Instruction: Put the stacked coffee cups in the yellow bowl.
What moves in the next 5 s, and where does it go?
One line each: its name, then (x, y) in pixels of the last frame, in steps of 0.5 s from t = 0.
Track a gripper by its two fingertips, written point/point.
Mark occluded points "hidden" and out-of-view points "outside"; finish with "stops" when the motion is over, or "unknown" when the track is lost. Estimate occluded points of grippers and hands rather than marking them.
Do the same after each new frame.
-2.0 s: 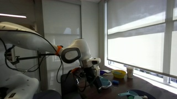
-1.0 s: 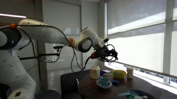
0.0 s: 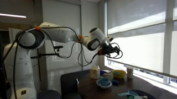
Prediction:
gripper: (119, 54)/(111, 56) (122, 55)/(114, 56) (128, 60)/(120, 59) (136, 62)/(127, 61) (139, 64)/(130, 63) (136, 68)/(129, 65) (135, 70)/(128, 67) (135, 73)/(128, 69) (133, 72)/(130, 71) (134, 69)/(130, 67) (136, 69)/(129, 65)

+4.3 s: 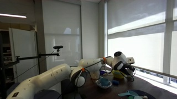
stacked white patterned coffee cups: (130, 72) (130, 72) (130, 72) (130, 72) (130, 72) (132, 67) (133, 63) (137, 59) (140, 61) (142, 63) (141, 68)
gripper: (133, 71)/(130, 70) (135, 68)/(129, 65) (136, 72)/(129, 68) (136, 73)/(132, 70) (134, 71)/(133, 71) (135, 65)/(134, 65) (137, 59)/(136, 59) (142, 55)/(141, 55) (144, 57)/(144, 57) (146, 59)/(146, 59) (144, 62)/(144, 62)

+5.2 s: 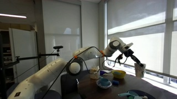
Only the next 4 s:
stacked white patterned coffee cups: (140, 70) (136, 70) (127, 66) (126, 67) (125, 69) (124, 70) (127, 72) (130, 73) (133, 75)
yellow bowl: (119, 74) (119, 74) (119, 74) (119, 74) (120, 74) (120, 75) (125, 78) (126, 79) (126, 79)
light blue spoon: (116, 73) (116, 73) (116, 73) (117, 73) (117, 72) (118, 72) (121, 75) stops
gripper: (143, 65)/(142, 65) (139, 67)/(139, 67) (131, 63)/(130, 63) (125, 64)/(124, 64) (127, 67)/(127, 67) (128, 68)/(128, 68) (130, 69)/(130, 69) (133, 70)/(132, 71) (134, 65)/(130, 65)

